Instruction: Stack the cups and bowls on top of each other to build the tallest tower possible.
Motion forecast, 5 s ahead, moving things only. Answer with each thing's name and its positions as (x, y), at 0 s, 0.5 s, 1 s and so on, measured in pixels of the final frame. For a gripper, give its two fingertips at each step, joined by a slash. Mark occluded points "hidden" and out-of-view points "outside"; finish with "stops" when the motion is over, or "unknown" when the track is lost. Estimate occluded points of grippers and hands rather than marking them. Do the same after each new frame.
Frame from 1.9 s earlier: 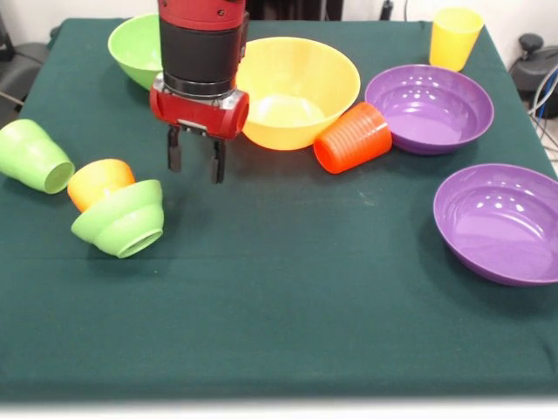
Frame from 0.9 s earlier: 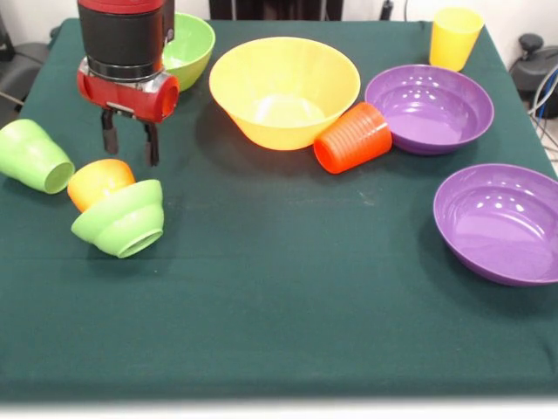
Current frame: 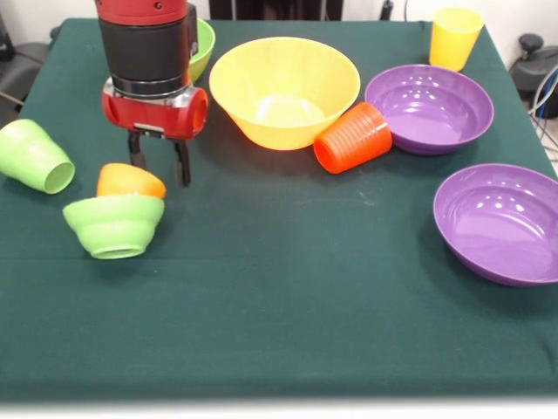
large orange bowl: (284, 93) (284, 93) (284, 93) (284, 93) (284, 93) (284, 93) (284, 93) (290, 77) (297, 73) stops
small orange cup: (128, 192) (137, 206) (142, 208) (139, 204) (135, 199) (129, 192) (119, 184) (112, 180) stops
small green bowl: (114, 225) (108, 224) (109, 225) (107, 223) (104, 221) (100, 217) (91, 212) (86, 211) stops
robot gripper: (140, 176)/(184, 186) (156, 189)/(201, 194) (168, 197)/(213, 201) (165, 199)/(210, 202) (181, 193)/(228, 196) (242, 179)/(295, 181) (286, 165)/(333, 172) (259, 165)/(299, 175) (221, 161)/(258, 175) (199, 153)/(236, 169) (187, 151)/(224, 168)

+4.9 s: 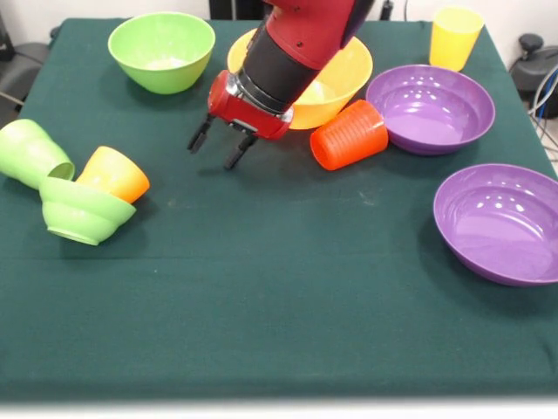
red ribbed cup: (350, 135) (344, 130) (344, 130) (344, 130) (344, 130) (344, 130) (344, 130) (344, 130) (344, 130) (342, 129) (338, 125)
robot gripper: (192, 152)/(228, 168) (168, 147)/(205, 165) (154, 153)/(193, 171) (152, 157)/(189, 173) (157, 158)/(196, 174) (161, 158)/(199, 173) (167, 158)/(205, 173) (190, 155)/(229, 169) (202, 151)/(241, 165) (203, 142)/(241, 155) (205, 138)/(243, 150)

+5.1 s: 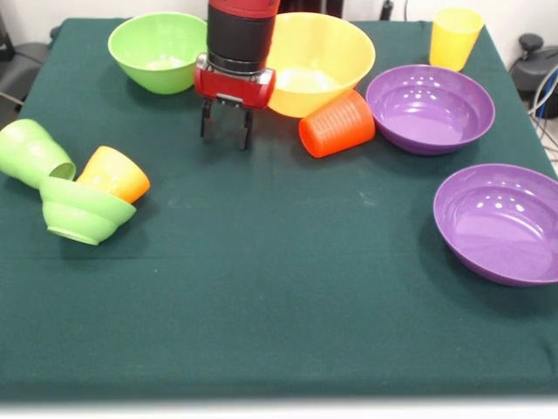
robot gripper: (206, 138)/(244, 149) (209, 139)/(248, 149) (207, 140)/(245, 150) (200, 133)/(240, 142) (196, 118)/(240, 128) (218, 98)/(266, 107) (257, 65)/(304, 72) (273, 49)/(316, 53) (261, 47)/(302, 51) (247, 50)/(287, 55) (233, 50)/(273, 55)

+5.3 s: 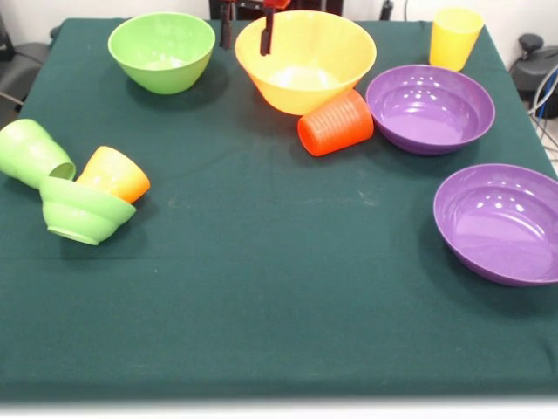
large orange bowl: (305, 62) (305, 62) (305, 62) (303, 58) (303, 60) (299, 64) (290, 75) (288, 77) (297, 79) (299, 96) (292, 130)
red ribbed cup: (336, 123) (336, 123) (336, 123) (335, 121) (333, 120) (335, 122) (344, 136) (351, 154) (354, 161) (358, 167) (375, 205)
robot gripper: (225, 49)/(265, 54) (229, 53)/(267, 58) (229, 65)/(264, 70) (231, 74)/(266, 79) (231, 74)/(264, 79) (227, 76)/(257, 80) (221, 75)/(240, 78) (220, 70)/(233, 72) (227, 74)/(240, 75) (227, 93)/(240, 93) (217, 129)/(231, 130)

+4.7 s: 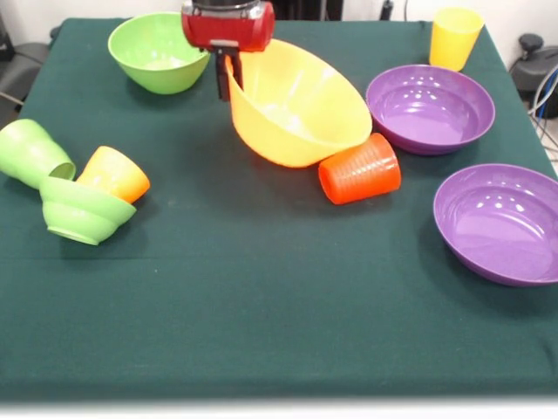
large orange bowl: (297, 103) (290, 142) (285, 170) (281, 194) (279, 219) (275, 234) (266, 227) (267, 229) stops
red ribbed cup: (360, 169) (381, 220) (386, 265) (384, 296) (381, 320) (377, 344) hidden hidden hidden hidden hidden
robot gripper: (225, 100)/(238, 101) (214, 141)/(229, 142) (206, 168)/(223, 170) (204, 190)/(221, 192) (198, 212)/(230, 216) (191, 229)/(238, 235) (189, 232)/(235, 238) (188, 230)/(235, 236) (182, 209)/(229, 215) (174, 172)/(223, 179) (181, 145)/(230, 149)

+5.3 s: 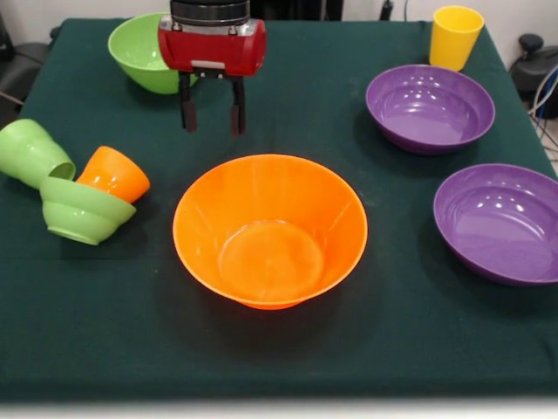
robot gripper: (189, 132)/(238, 134) (191, 121)/(237, 124) (189, 102)/(232, 104) (187, 86)/(229, 88) (185, 84)/(227, 85) (175, 79)/(217, 81) (167, 58)/(208, 59) (169, 41)/(211, 42) (203, 46)/(245, 47) (221, 52)/(260, 51) (212, 57)/(249, 56)

